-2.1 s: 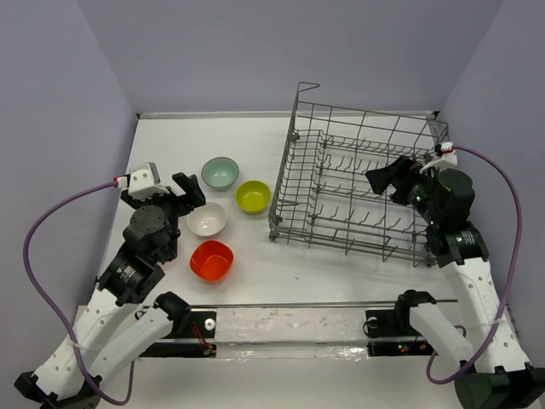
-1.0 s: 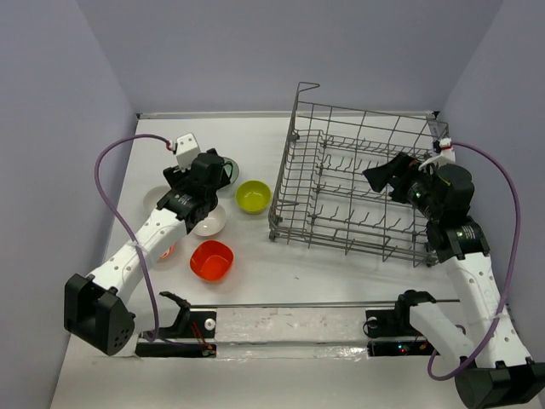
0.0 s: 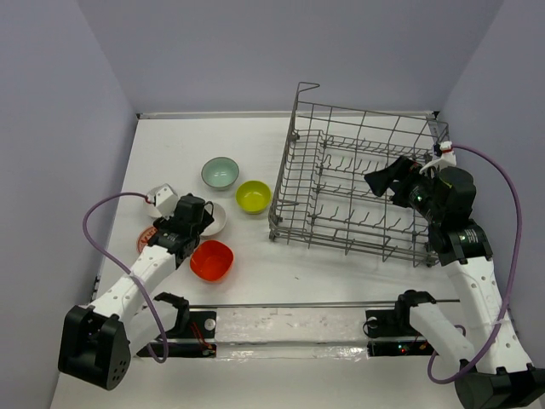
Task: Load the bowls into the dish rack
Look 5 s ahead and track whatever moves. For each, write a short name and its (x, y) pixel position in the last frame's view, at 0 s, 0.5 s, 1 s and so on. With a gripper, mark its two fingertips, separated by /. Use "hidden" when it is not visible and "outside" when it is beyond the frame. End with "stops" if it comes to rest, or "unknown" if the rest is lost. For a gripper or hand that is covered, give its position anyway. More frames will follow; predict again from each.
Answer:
white bowl with beige outside: (207, 219) (207, 219) (211, 217) (215, 216) (212, 206) (205, 169) (216, 137) (249, 137) (266, 148) (273, 150) (286, 155)
robot's left gripper: (182, 230)/(202, 215) (187, 231)/(204, 218) (193, 229)/(203, 220) (199, 224)/(199, 224) (196, 219)/(196, 219) (183, 179)/(183, 179) (207, 129)/(207, 129) (226, 137)/(226, 137) (245, 145)/(245, 145) (251, 146)/(251, 146) (255, 145)/(255, 145)
robot's right gripper: (366, 175)/(387, 182) (366, 176)/(387, 183) (365, 177)/(386, 184) (365, 177)/(386, 184) (363, 178)/(384, 186) (354, 167)/(374, 172) (314, 143)/(336, 143) (280, 146)/(307, 143) (284, 142)/(310, 141) (291, 141)/(302, 141) (294, 146)/(294, 146)

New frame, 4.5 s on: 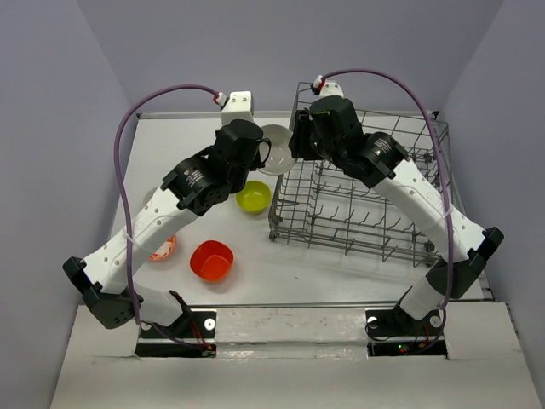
white bowl with beige outside: (273, 150) (286, 155) (298, 160) (368, 159) hidden hidden hidden hidden hidden hidden hidden
robot's left gripper: (251, 146)/(251, 146) (255, 145)/(255, 145) (248, 137)/(275, 136) (225, 154)/(254, 152) (228, 183)/(255, 184) (227, 189)/(254, 191) (225, 190)/(253, 195) (229, 189)/(256, 195) (231, 191)/(258, 198) stops
robot's right gripper: (291, 141)/(302, 141) (294, 146)/(294, 146) (318, 157)/(319, 157) (404, 157)/(405, 157) (434, 173)/(434, 173) (460, 193)/(461, 193) (453, 191)/(453, 191) (455, 198)/(456, 197) (452, 195)/(452, 195) stops

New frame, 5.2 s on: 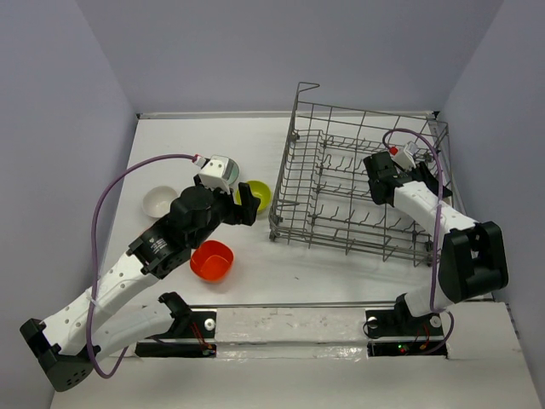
robot's left gripper: (232, 192)/(259, 199) (232, 192)/(259, 199) (232, 192)/(259, 199) (231, 192)/(259, 199) (231, 192)/(258, 198) (231, 192)/(259, 199) (229, 191)/(257, 197) (213, 190)/(241, 189) (163, 208)/(186, 192) (138, 218)/(156, 197) (142, 222)/(157, 203)
robot's right gripper: (447, 194)/(452, 192) (439, 195)/(446, 192) (435, 196)/(442, 192) (433, 198)/(441, 193) (422, 200)/(433, 194) (415, 201)/(431, 197) (409, 202)/(428, 199) (395, 193)/(419, 194) (378, 190)/(401, 193) (367, 194)/(387, 196) (365, 196)/(386, 197)

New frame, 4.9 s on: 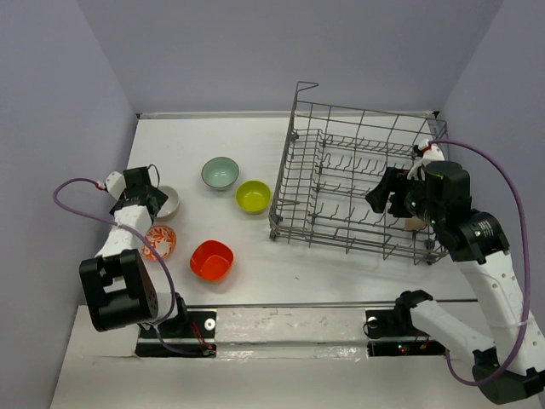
small white bowl with beige outside: (160, 201) (161, 201) (162, 201) (161, 196) (166, 167) (222, 144) (323, 155) (347, 159) (355, 171) (363, 180) (364, 181)
robot's left gripper: (141, 222)/(156, 203) (146, 219)/(155, 206) (148, 216)/(153, 209) (153, 213)/(153, 213) (138, 178)/(139, 177) (207, 124)/(208, 124) (298, 149)/(299, 149) (321, 151)/(322, 151) (330, 159)/(330, 160) (340, 168)/(341, 169) (341, 169)/(342, 169)
robot's right gripper: (366, 196)/(386, 197) (364, 198)/(385, 198) (364, 199)/(385, 199) (363, 199)/(385, 199) (362, 198)/(384, 199) (367, 181)/(390, 182) (375, 169)/(399, 171) (375, 167)/(400, 170) (372, 167)/(396, 170) (373, 171)/(383, 172) (376, 172)/(378, 173)

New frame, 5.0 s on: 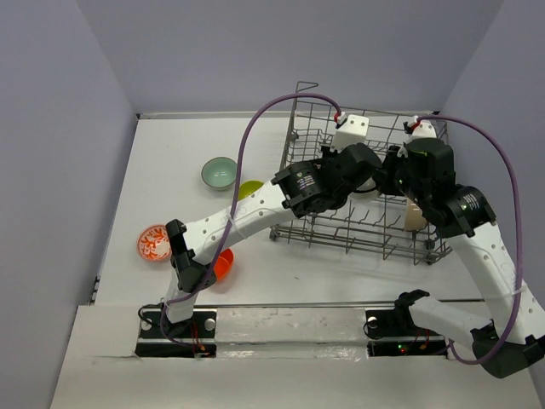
small white bowl with beige outside: (364, 181) (369, 181) (380, 176) (388, 172) (380, 181) (380, 188) (384, 195) (383, 196) stops
robot's left gripper: (341, 169)/(342, 169) (339, 165)/(366, 171) (242, 164)/(274, 165) (205, 196)/(235, 195) (196, 195)/(226, 195) (198, 195)/(227, 196) stops
robot's right gripper: (376, 172)/(378, 173) (385, 175)/(386, 175) (410, 171)/(412, 171) (417, 164)/(418, 164) (403, 172)/(404, 172) (404, 178)/(405, 177) (408, 183)/(409, 183) (405, 183)/(406, 183) stops

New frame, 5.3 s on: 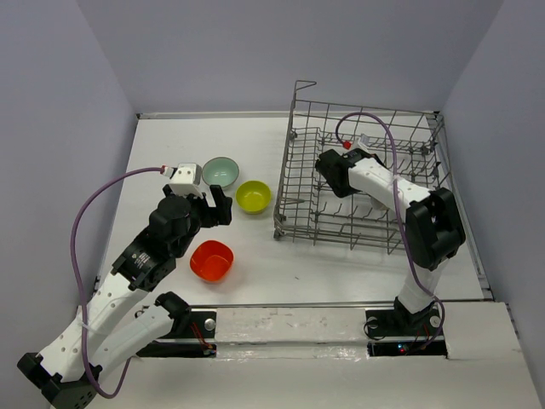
robot's left gripper: (201, 197)/(230, 198) (202, 197)/(231, 198) (203, 197)/(231, 199) (203, 197)/(231, 199) (203, 198)/(232, 200) (203, 198)/(232, 200) (203, 198)/(232, 200) (203, 198)/(231, 199) (186, 204)/(215, 198) (145, 217)/(166, 196) (133, 254)/(143, 227)
robot's right gripper: (403, 181)/(404, 181) (401, 181)/(402, 180) (400, 183)/(403, 181) (395, 186)/(401, 181) (392, 188)/(399, 183) (387, 192)/(397, 185) (382, 195)/(394, 189) (374, 190)/(390, 186) (367, 173)/(389, 173) (348, 198)/(367, 197) (343, 206)/(361, 203)

